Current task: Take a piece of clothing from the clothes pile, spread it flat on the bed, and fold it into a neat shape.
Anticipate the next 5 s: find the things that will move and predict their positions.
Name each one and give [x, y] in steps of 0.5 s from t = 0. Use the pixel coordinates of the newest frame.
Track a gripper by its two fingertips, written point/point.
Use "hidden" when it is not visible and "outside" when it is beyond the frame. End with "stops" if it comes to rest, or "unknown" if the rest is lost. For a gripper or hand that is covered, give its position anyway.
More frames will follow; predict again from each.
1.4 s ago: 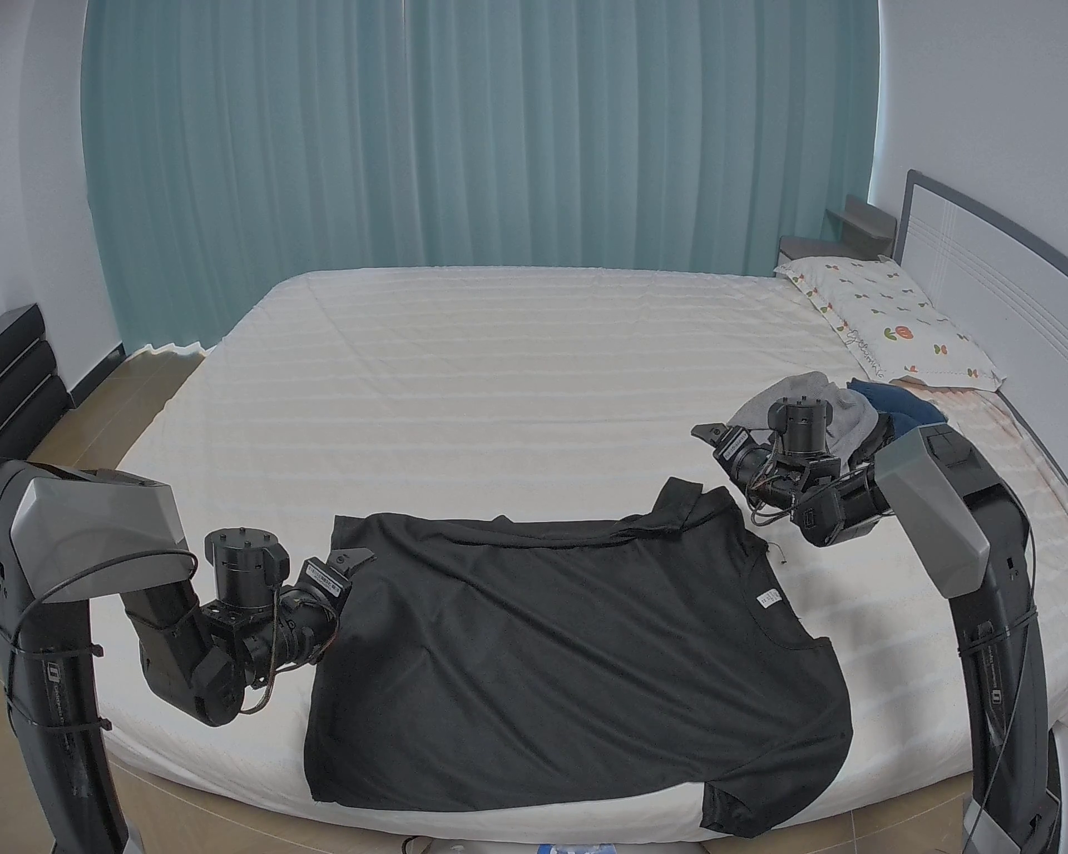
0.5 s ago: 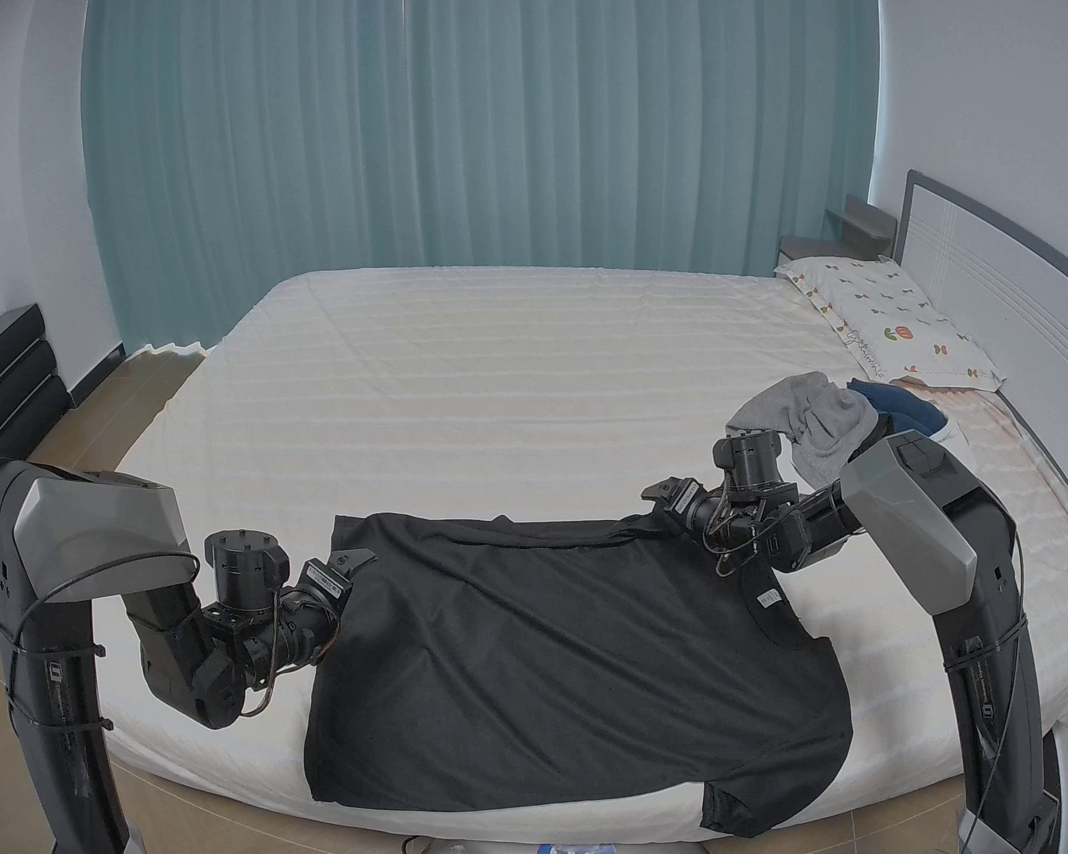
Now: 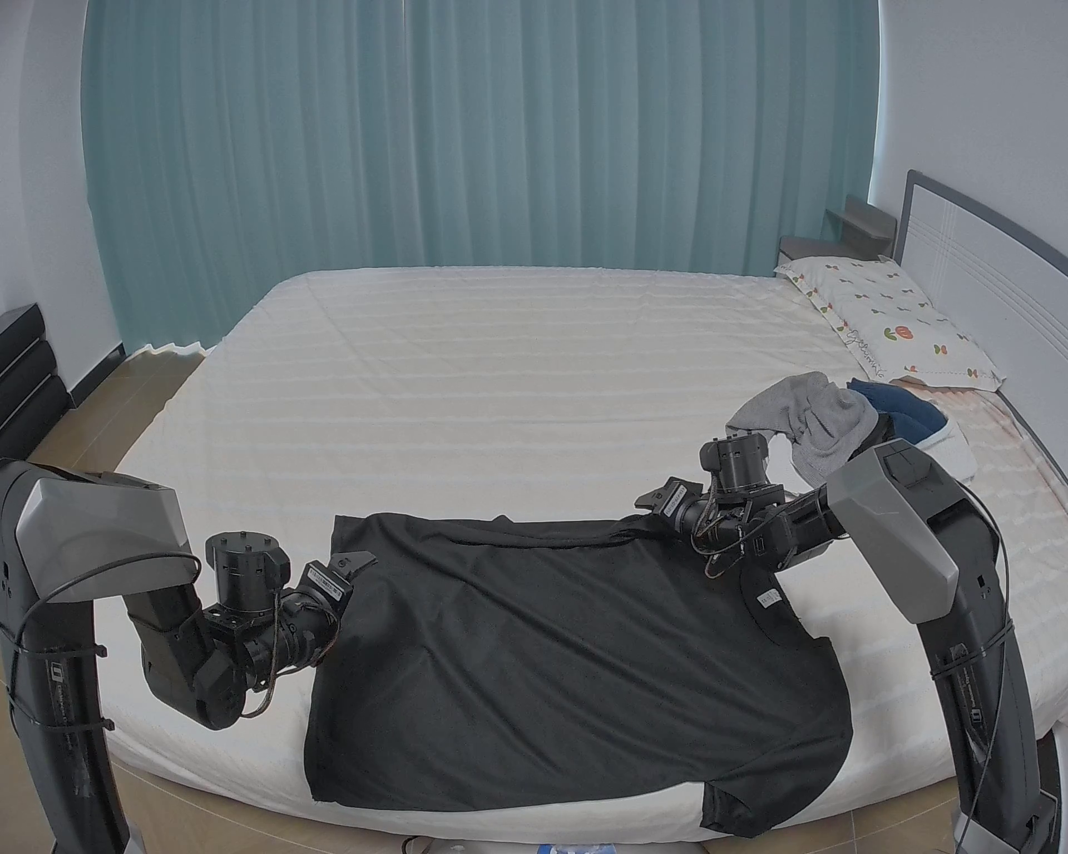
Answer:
black T-shirt: [577, 666] [578, 662] [579, 659] [579, 657] [579, 657] [579, 657] [579, 657] [579, 657] [579, 653] [579, 643] [579, 637]
robot's left gripper: [343, 622]/[372, 561] [343, 623]/[372, 561] [343, 623]/[372, 561] [343, 623]/[372, 561] [337, 585]/[364, 523] [320, 520]/[354, 465] [325, 531]/[364, 486] [347, 517]/[349, 514] [344, 516]/[346, 513] [338, 504]/[340, 501] [329, 458]/[331, 455]
robot's right gripper: [652, 498]/[679, 524] [671, 463]/[674, 466] [647, 445]/[661, 455] [661, 434]/[706, 469] [714, 453]/[757, 491] [720, 460]/[763, 498] [723, 468]/[765, 506] [720, 464]/[763, 498] [707, 477]/[747, 502] [745, 454]/[747, 456] [762, 435]/[764, 437]

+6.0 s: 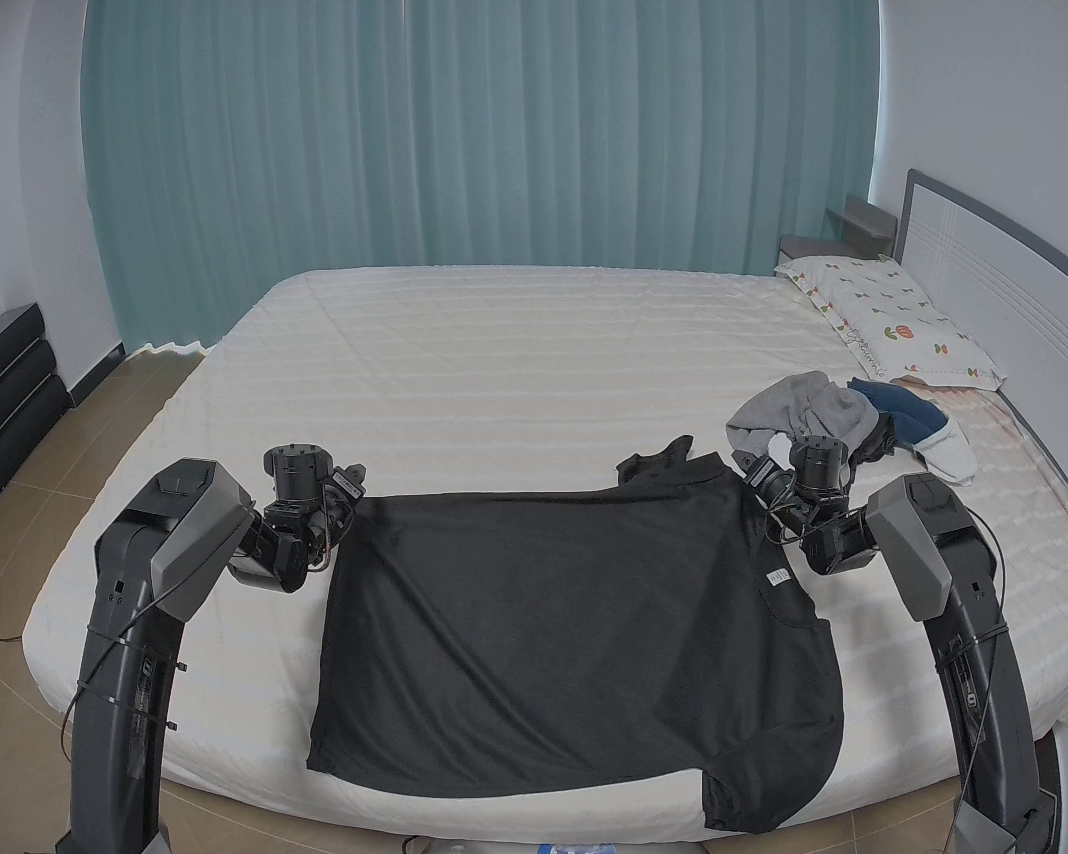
black T-shirt: [581, 637] [581, 627] [582, 616] [582, 605] [585, 586] [587, 570] [585, 570] [582, 570] stops
robot's left gripper: [326, 518]/[361, 474] [302, 543]/[340, 493] [289, 609]/[326, 551] [302, 685]/[339, 626] [306, 690]/[354, 643] [319, 679]/[371, 637] [338, 675]/[342, 672] [309, 687]/[312, 684] stops
robot's right gripper: [744, 448]/[781, 484] [772, 481]/[812, 520] [809, 560]/[849, 599] [836, 627]/[870, 659] [825, 648]/[860, 679] [821, 652]/[857, 681] [816, 659]/[854, 685] [807, 670]/[845, 695] [786, 640]/[825, 663] [788, 649]/[809, 661] [817, 675]/[820, 676]

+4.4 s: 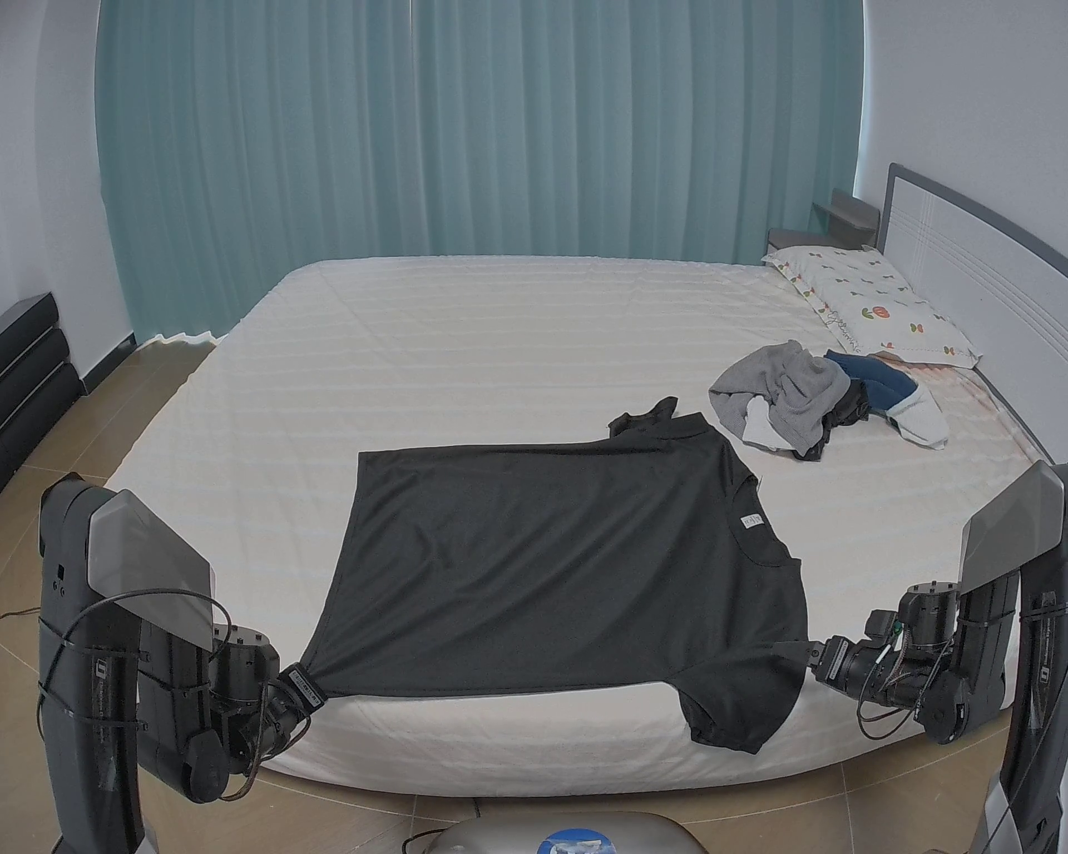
robot's right gripper: [780, 643]/[814, 662] [816, 668]/[818, 669] [836, 683]/[838, 684] [830, 700]/[832, 700] [826, 688]/[828, 688] [802, 673]/[840, 684] [792, 622]/[824, 647] [797, 618]/[829, 643] [788, 620]/[822, 644] [801, 599]/[803, 601] [797, 558]/[799, 559]

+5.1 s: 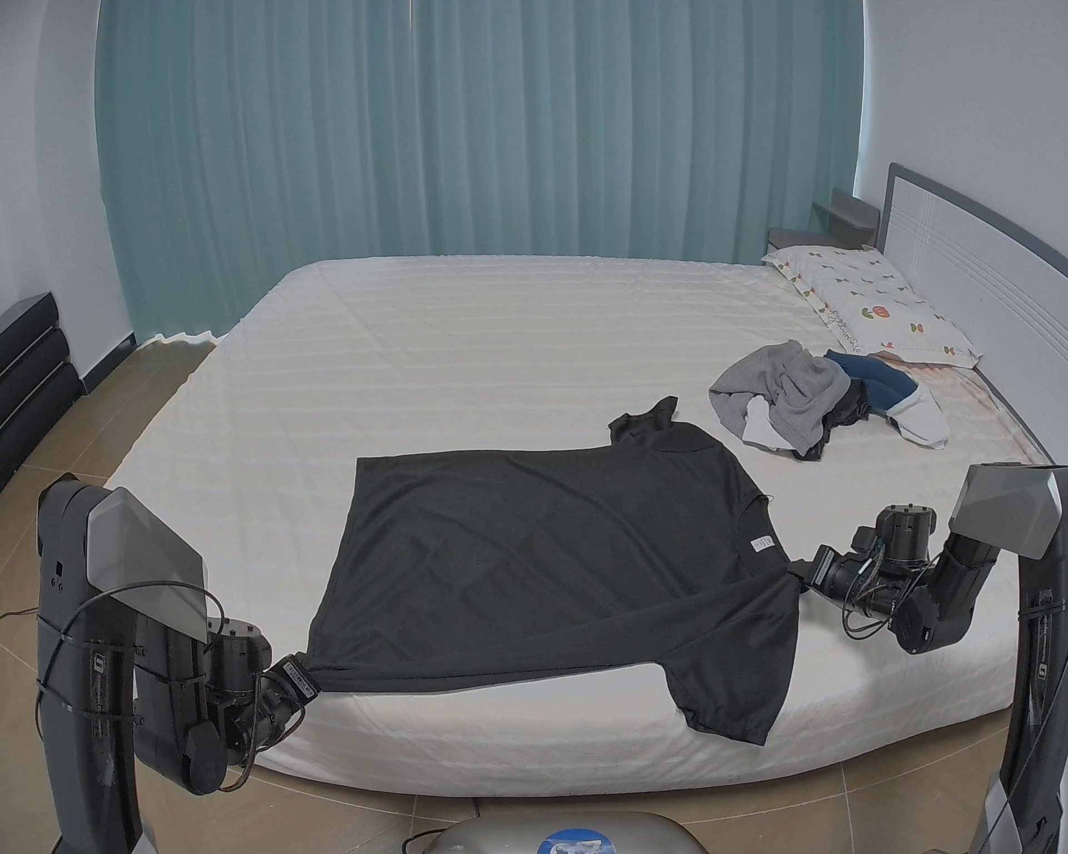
black T-shirt: [571, 569] [571, 569] [571, 569] [571, 569] [571, 569] [575, 575] [576, 580] [572, 594] [568, 608] [568, 618] [569, 620]
robot's left gripper: [297, 679]/[300, 676] [298, 679]/[301, 677] [298, 680]/[301, 678] [299, 682]/[301, 680] [299, 681]/[302, 679] [298, 679]/[300, 676] [279, 679]/[282, 677] [266, 692]/[269, 691] [261, 709]/[264, 708] [257, 740]/[261, 740] [262, 707]/[266, 706]
robot's right gripper: [794, 559]/[796, 561] [788, 562]/[824, 588] [780, 618]/[822, 629] [752, 654]/[795, 665] [770, 650]/[779, 653] [806, 660]/[808, 661] [821, 692]/[823, 693] [827, 709]/[829, 709] [839, 720]/[842, 720] [848, 729]/[851, 728] [859, 698]/[862, 698]

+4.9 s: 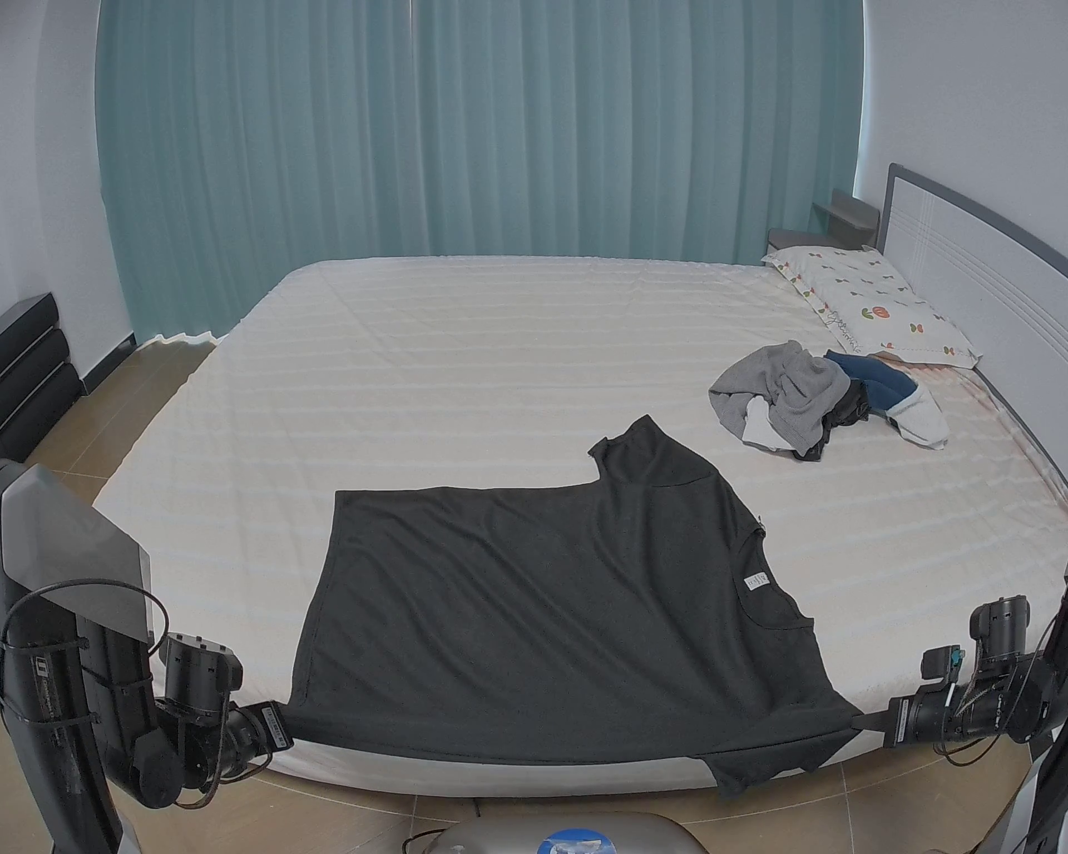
black T-shirt: [569, 624] [567, 607] [565, 589] [562, 572] [562, 572] [562, 572] [562, 572] [561, 571] [561, 570] [561, 570] [561, 588]
robot's left gripper: [262, 718]/[266, 717] [270, 653]/[274, 651] [275, 607]/[277, 604] [279, 589]/[281, 586] [268, 606]/[270, 603] [285, 599]/[288, 596] [289, 587]/[291, 584] [299, 589]/[301, 586] [299, 601]/[318, 580] [278, 608]/[317, 561] [271, 615]/[307, 562]
robot's right gripper: [858, 710]/[861, 709] [864, 639]/[866, 639] [854, 597]/[856, 598] [824, 564]/[827, 564] [839, 574]/[841, 574] [828, 555]/[830, 555] [806, 553]/[808, 553] [795, 552]/[798, 553] [782, 557]/[788, 559] [782, 531]/[817, 563] [802, 538]/[829, 587]

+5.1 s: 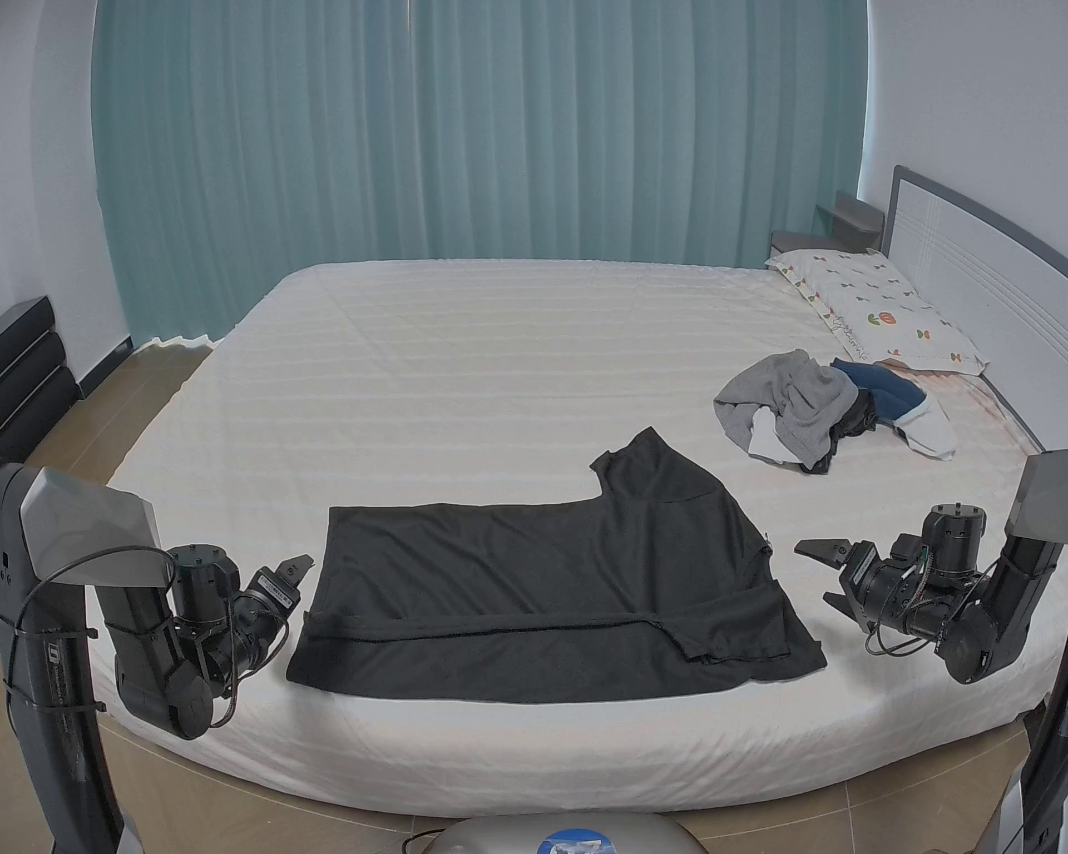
black T-shirt: [561, 594] [561, 609] [561, 619] [561, 619] [561, 619] [561, 619] [561, 619] [561, 595] [574, 565] [574, 564] [562, 567]
robot's left gripper: [278, 615]/[314, 563] [302, 629]/[344, 577] [347, 680]/[399, 632] [333, 654]/[387, 612] [313, 627]/[356, 575] [303, 629]/[342, 574] [279, 645]/[315, 588] [289, 660]/[328, 603] [287, 676]/[335, 628] [308, 671]/[353, 619] [312, 676]/[359, 624]
robot's right gripper: [802, 541]/[829, 590] [794, 555]/[821, 602] [792, 557]/[820, 604] [791, 556]/[819, 602] [790, 559]/[819, 603] [786, 570]/[817, 612] [791, 564]/[824, 604] [787, 584]/[823, 626] [784, 598]/[815, 642] [780, 609]/[812, 653] [781, 608]/[814, 652]

